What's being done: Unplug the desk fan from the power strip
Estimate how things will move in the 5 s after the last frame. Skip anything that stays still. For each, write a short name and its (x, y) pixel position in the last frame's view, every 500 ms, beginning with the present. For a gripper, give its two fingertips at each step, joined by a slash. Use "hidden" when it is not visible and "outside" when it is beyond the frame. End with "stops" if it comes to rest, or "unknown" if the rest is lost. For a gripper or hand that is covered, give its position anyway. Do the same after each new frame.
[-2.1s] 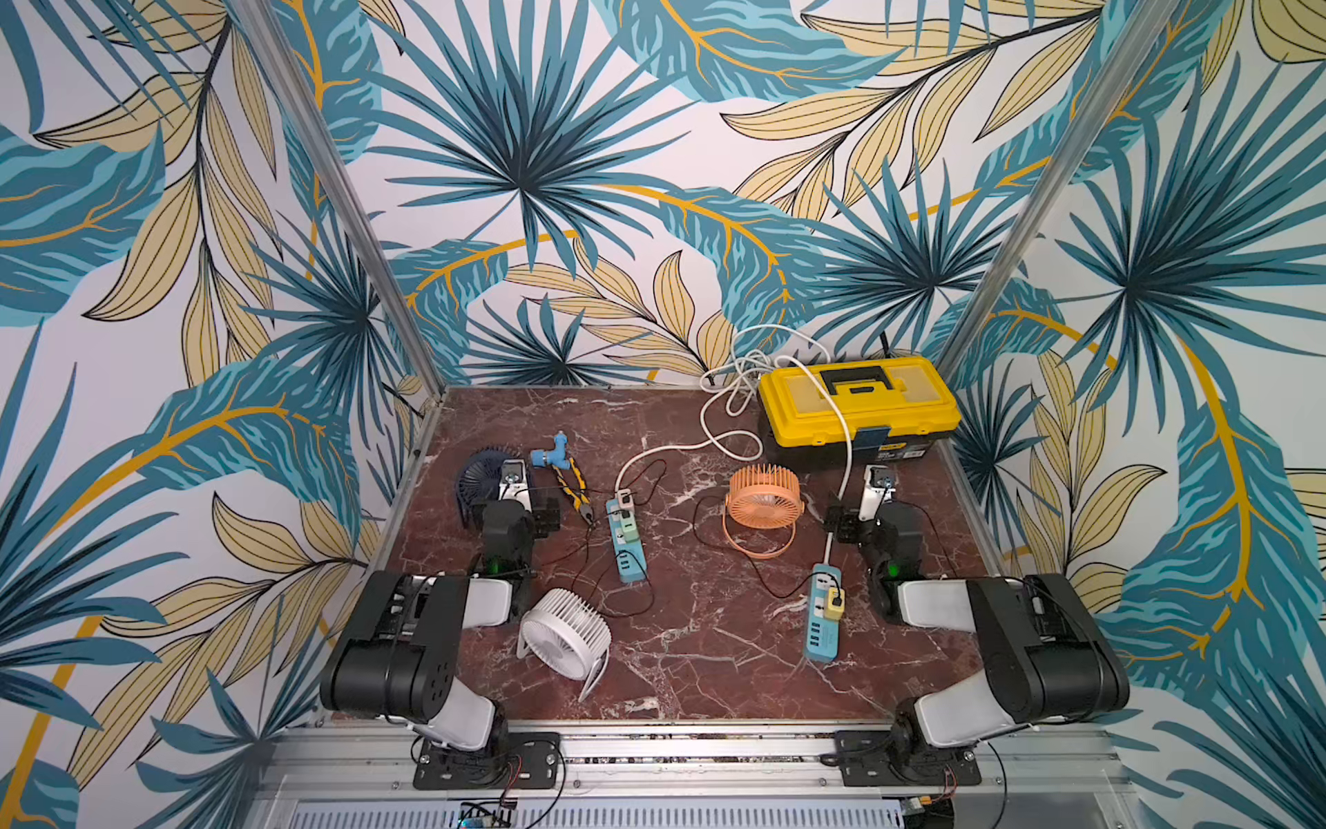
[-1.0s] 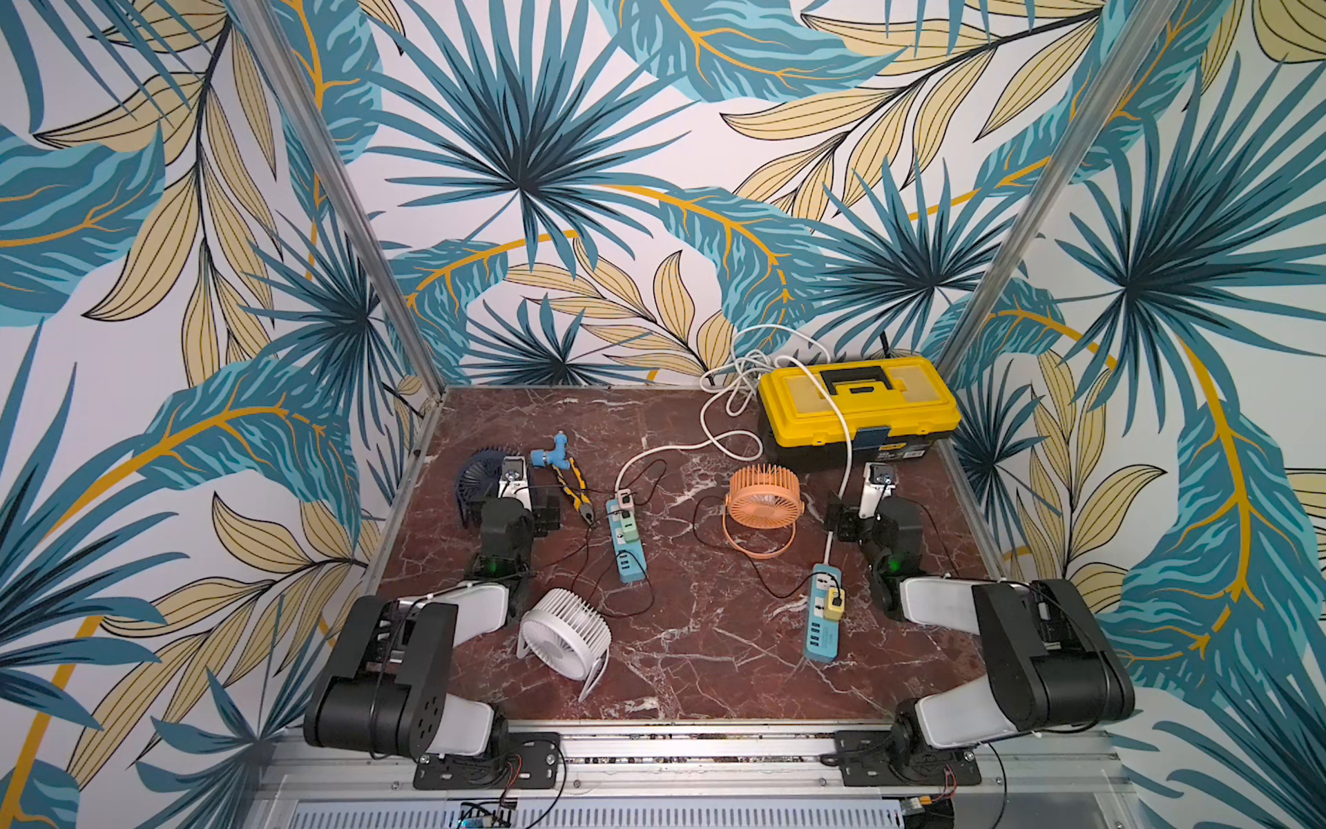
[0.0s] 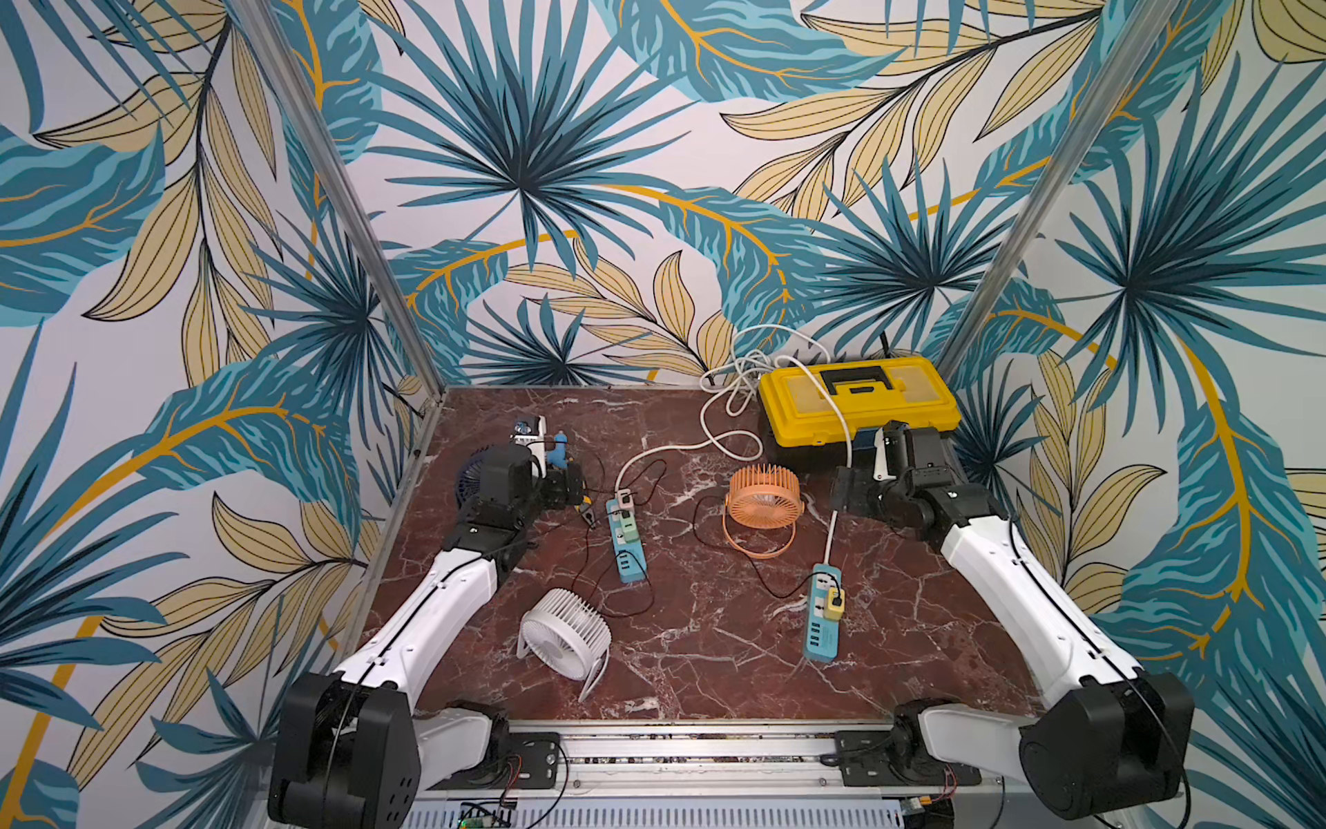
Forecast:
robot's left gripper: (526, 461)/(579, 463) (603, 461)/(648, 474) (703, 469)/(739, 489) (753, 484)/(784, 500) (777, 529)/(804, 542) (783, 550)/(811, 564) (793, 564)/(828, 584) (794, 569)/(828, 594) (806, 580)/(822, 590) stops
robot's right gripper: (832, 488)/(887, 500) (834, 549)/(893, 566) (830, 580)/(883, 597) (825, 604)/(867, 616) (820, 600)/(851, 610) (826, 600)/(845, 606) (828, 600)/(845, 606) (828, 601)/(845, 606) (828, 601)/(845, 606) (829, 598)/(846, 603) (833, 591)/(850, 596)

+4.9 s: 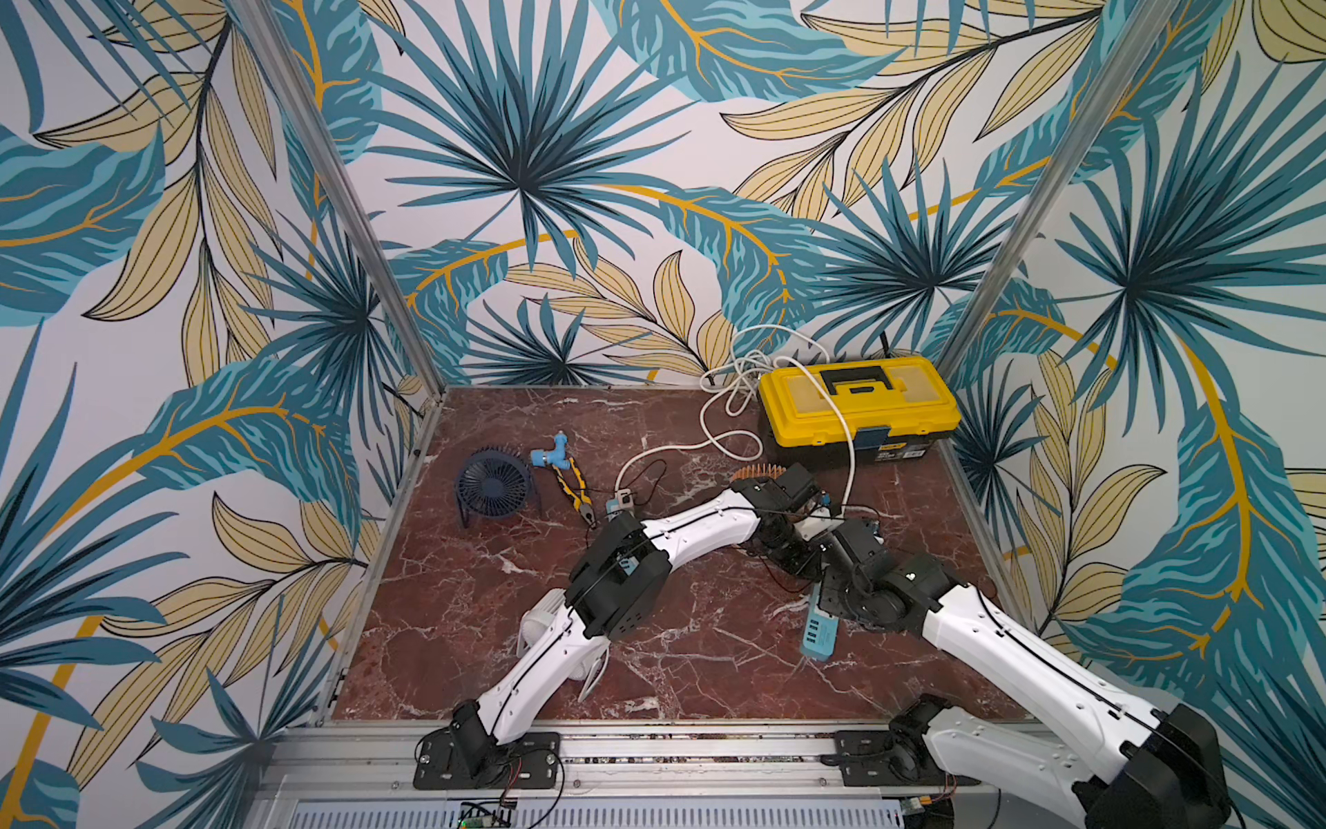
robot's left gripper: (814, 577)/(820, 581) (807, 571)/(821, 581) (799, 511)/(814, 520) (767, 491)/(786, 501) (741, 474)/(761, 484) (699, 473)/(720, 481) (638, 477)/(661, 480) (584, 504)/(605, 501) (568, 511)/(587, 504) (577, 515)/(594, 507) (583, 522)/(600, 513)
robot's right gripper: (831, 594)/(848, 599) (830, 586)/(846, 591) (786, 591)/(799, 594) (757, 600)/(768, 604) (759, 606)/(778, 613) (777, 567)/(807, 574) (730, 521)/(764, 520) (650, 517)/(682, 510) (613, 530)/(641, 520) stops

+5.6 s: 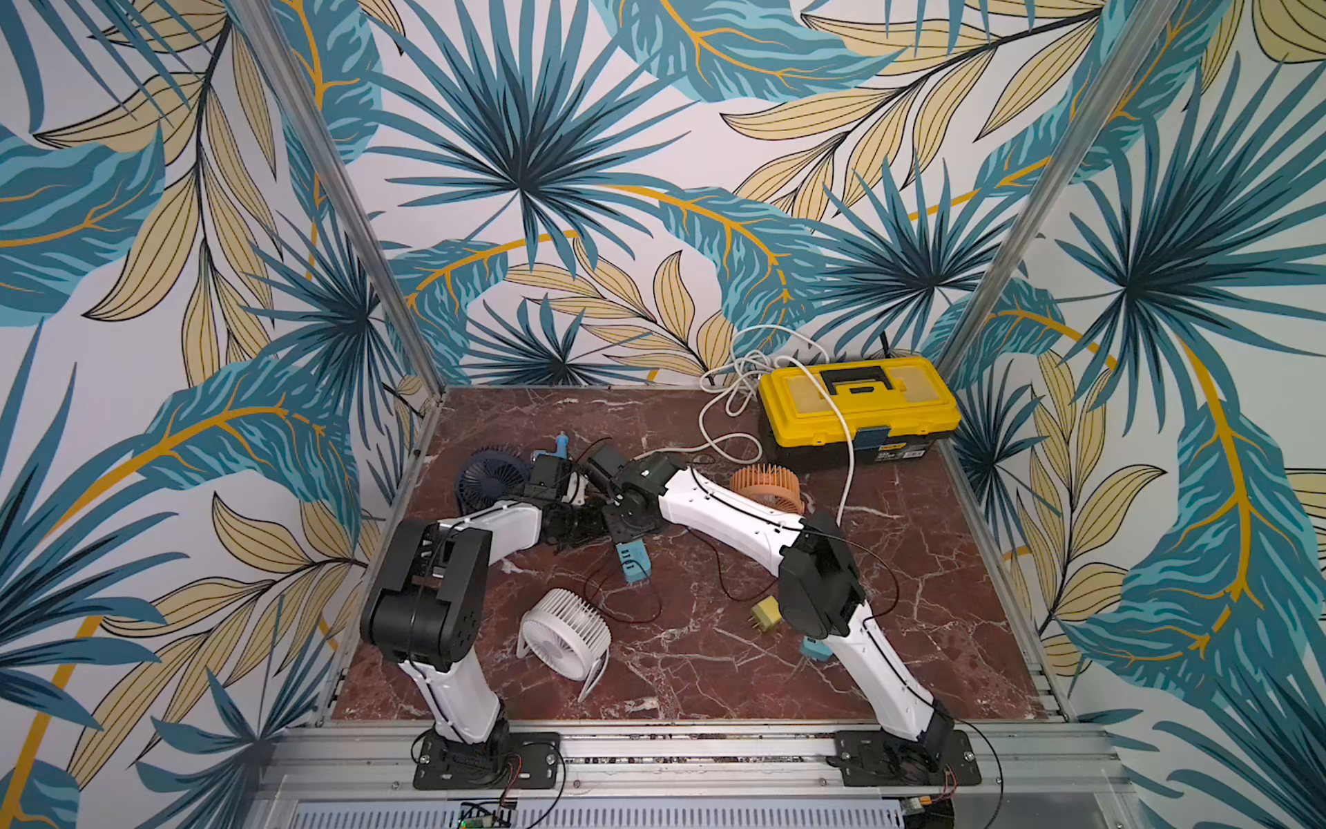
green plug adapter: hidden hidden hidden hidden hidden (653, 522) (653, 581) (663, 598) stops
robot's left gripper: (604, 530)/(620, 523) (605, 529)/(621, 522) (604, 528)/(621, 521) (605, 526)/(620, 521) (605, 526)/(620, 521) (601, 526)/(620, 520) (591, 523)/(611, 518) (589, 522)/(610, 517) (588, 520)/(610, 515) (587, 505)/(608, 497) (592, 517)/(612, 508)
robot's right gripper: (624, 530)/(638, 524) (626, 528)/(640, 524) (627, 528)/(641, 523) (627, 526)/(642, 521) (630, 527)/(644, 522) (646, 524)/(659, 523) (648, 587)/(659, 589) (658, 598)/(671, 599) (666, 558)/(691, 557) (639, 501)/(666, 494) (625, 511)/(646, 503)

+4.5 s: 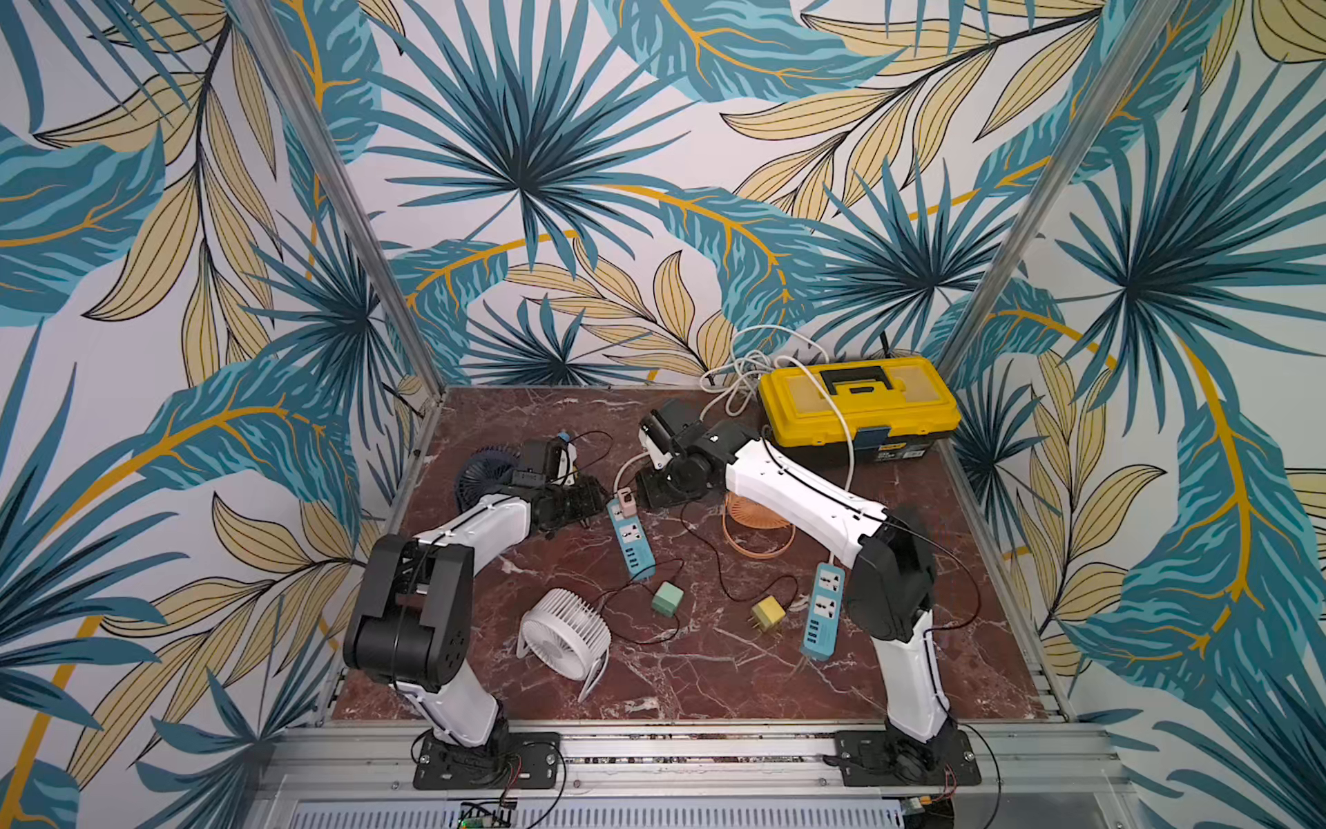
robot's right gripper: (639, 501)/(666, 494) (625, 511)/(646, 503) (618, 504)/(633, 499) (617, 503)/(630, 498) (617, 505)/(630, 499) (619, 504)/(632, 499) (621, 505)/(634, 500) (622, 507)/(636, 501) (624, 508)/(638, 502) (618, 495)/(632, 490) (628, 497)/(642, 492)

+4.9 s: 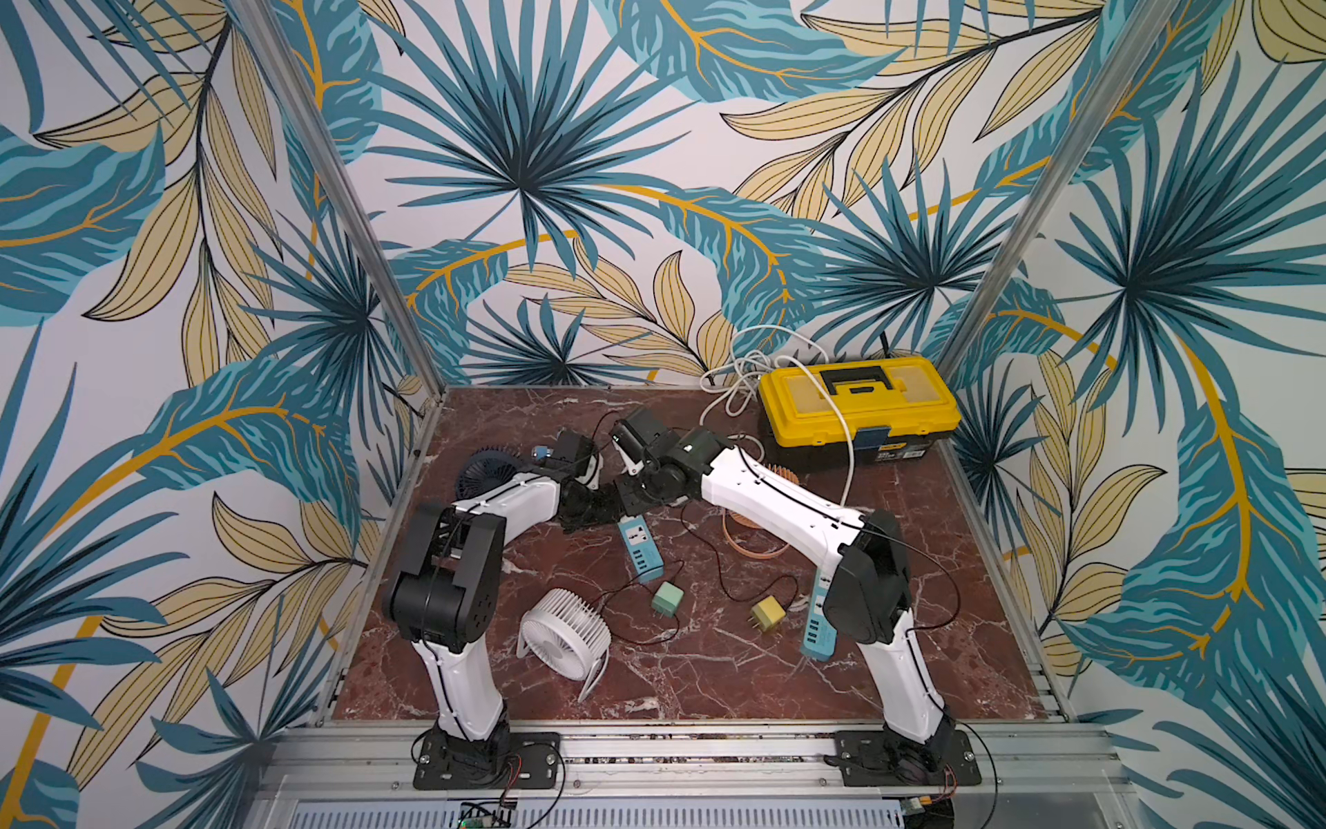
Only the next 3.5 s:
robot's left gripper: (601, 518)/(624, 514) (603, 488)/(627, 483) (601, 472)/(624, 470) (596, 469)/(621, 467) (553, 460)/(587, 461) (525, 477)/(565, 479) (519, 485)/(568, 491) (517, 498)/(567, 506)
robot's right gripper: (625, 500)/(639, 495) (642, 492)/(655, 492) (644, 483)/(657, 485) (647, 479)/(663, 483) (663, 465)/(695, 464) (766, 454)/(816, 450) (833, 496)/(888, 493) (830, 496)/(882, 495)

